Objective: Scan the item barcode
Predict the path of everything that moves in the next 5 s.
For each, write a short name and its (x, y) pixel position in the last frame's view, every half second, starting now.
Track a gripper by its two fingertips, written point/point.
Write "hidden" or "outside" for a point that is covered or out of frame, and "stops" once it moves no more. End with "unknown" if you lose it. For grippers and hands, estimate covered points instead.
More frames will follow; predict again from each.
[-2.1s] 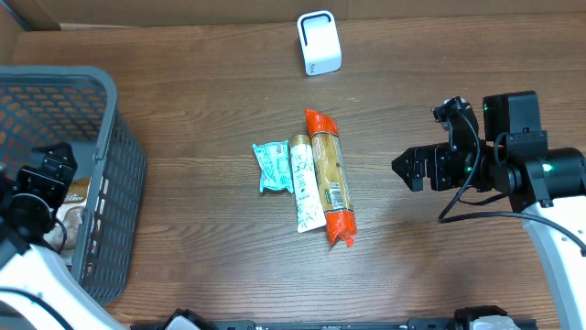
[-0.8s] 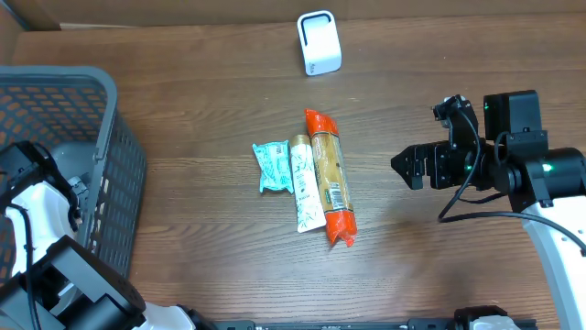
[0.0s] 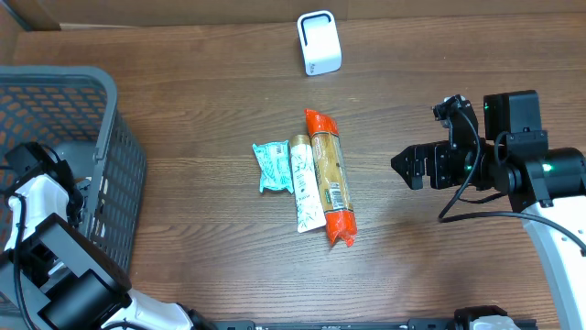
cream and brown snack pouch: (71, 223) (71, 224) (70, 226) (69, 227) (68, 226) (68, 225) (68, 225) (68, 225) (68, 224) (66, 205) (66, 202)
robot's left gripper: (73, 219)/(92, 209) (74, 219)/(91, 211) (64, 214)/(85, 203) (71, 209)/(103, 193) (66, 218)/(102, 204) (73, 229)/(108, 216) (65, 242)/(99, 232) (70, 243)/(72, 242) (76, 230)/(76, 230) (63, 201)/(63, 201) (71, 201)/(72, 201)

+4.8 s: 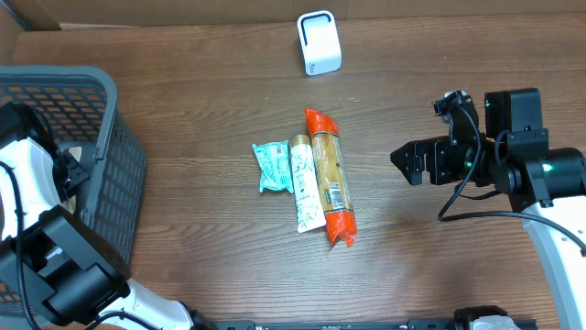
cream and brown snack pouch: (62, 197) (70, 207) (71, 203) (71, 200) (71, 200) (71, 195) (71, 194) (71, 194) (70, 194) (70, 158) (71, 199)
robot's left gripper: (65, 198)/(65, 198) (75, 205)/(75, 205) (55, 206)/(84, 188) (65, 212)/(94, 195) (59, 210)/(95, 192) (51, 199)/(90, 184) (65, 184)/(95, 174) (84, 177)/(85, 176) (88, 187)/(90, 186) (55, 139)/(55, 139) (42, 137)/(64, 123)

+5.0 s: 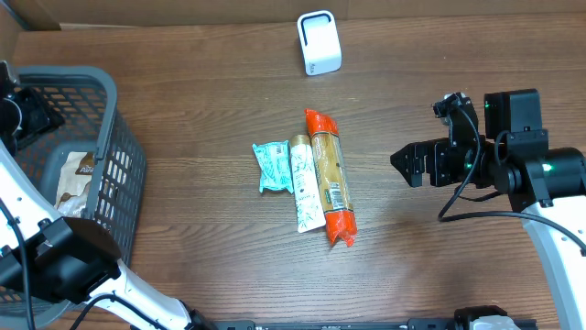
cream and brown snack pouch: (71, 199) (71, 199) (71, 199) (71, 199) (72, 198) (80, 190) (87, 186) (87, 190) (75, 198) (75, 196) (76, 191)
robot's left gripper: (42, 137)/(64, 123) (42, 181)/(54, 167) (44, 228)/(63, 184) (76, 260)/(83, 214) (78, 260)/(83, 216) (74, 232)/(80, 201) (85, 219)/(87, 206) (85, 216)/(87, 204) (37, 187)/(39, 178) (51, 227)/(59, 180) (78, 248)/(84, 205)

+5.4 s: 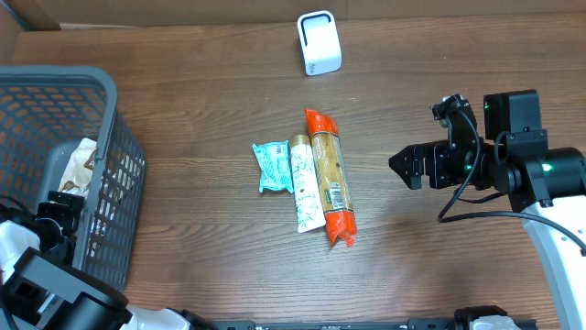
cream and brown snack pouch: (78, 187) (77, 188) (77, 189) (82, 182) (82, 172) (80, 188) (75, 197) (80, 190) (83, 183) (81, 177) (75, 173)
robot's left gripper: (75, 244)/(83, 202) (61, 253)/(70, 208) (61, 244)/(74, 203) (80, 210)/(87, 186) (88, 192)/(88, 191) (69, 178)/(69, 178) (63, 235)/(71, 193) (72, 242)/(80, 199) (80, 202)/(81, 201) (86, 200)/(86, 199) (68, 192)/(68, 192)

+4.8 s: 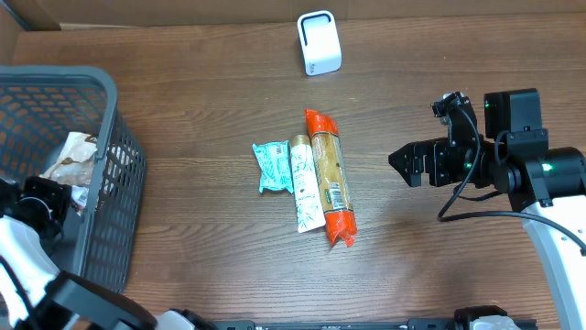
cream and brown snack pouch: (75, 171) (78, 189) (80, 199) (80, 199) (80, 197) (83, 189) (82, 181) (78, 174) (59, 164) (93, 134) (163, 126)
robot's left gripper: (68, 191)/(68, 191) (61, 188)/(61, 188) (58, 207)/(64, 182) (74, 241)/(84, 196) (81, 247)/(91, 203) (82, 217)/(85, 205) (86, 213)/(88, 204) (70, 203)/(72, 195) (47, 197)/(49, 191) (19, 151)/(21, 147) (136, 152)/(137, 152)

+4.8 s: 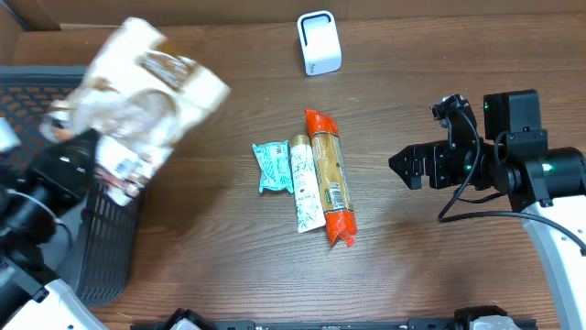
cream and brown snack pouch: (136, 108) (204, 152) (258, 184) (315, 162) (370, 182) (378, 181) (386, 180) (392, 179) (393, 178) (390, 177) (387, 175)
robot's left gripper: (93, 138)/(95, 136) (184, 171)/(184, 171) (223, 183)/(223, 182) (280, 165)/(280, 165) (338, 178)/(353, 169) (310, 154)/(350, 142) (253, 127)/(308, 132) (231, 131)/(285, 152) stops
robot's right gripper: (394, 165)/(435, 156) (394, 165)/(435, 156) (394, 165)/(435, 156) (394, 165)/(435, 156) (394, 165)/(435, 156) (398, 160)/(438, 165) (414, 163)/(445, 190) (403, 194)/(422, 214) (405, 189)/(419, 201) (406, 180)/(414, 184) (392, 176)/(414, 188)

